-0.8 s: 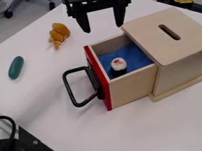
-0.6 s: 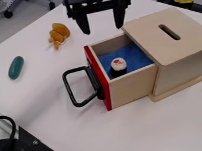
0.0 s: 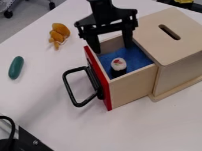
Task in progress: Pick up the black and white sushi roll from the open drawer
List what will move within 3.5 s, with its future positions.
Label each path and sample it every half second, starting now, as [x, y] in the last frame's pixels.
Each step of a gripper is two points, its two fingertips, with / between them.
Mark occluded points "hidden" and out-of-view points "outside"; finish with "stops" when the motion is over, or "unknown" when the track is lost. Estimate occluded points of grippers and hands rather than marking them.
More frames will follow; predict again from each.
black and white sushi roll: [119, 68] [119, 68] [118, 68] [118, 68] [111, 47] [100, 21] [85, 16] [80, 37]
robot gripper: [98, 53]/[128, 47] [102, 63]/[129, 58] [106, 67]/[128, 63] [110, 71]/[126, 68] [104, 50]/[119, 47] [93, 23]/[107, 20] [79, 18]/[92, 15] [75, 39]/[87, 36]

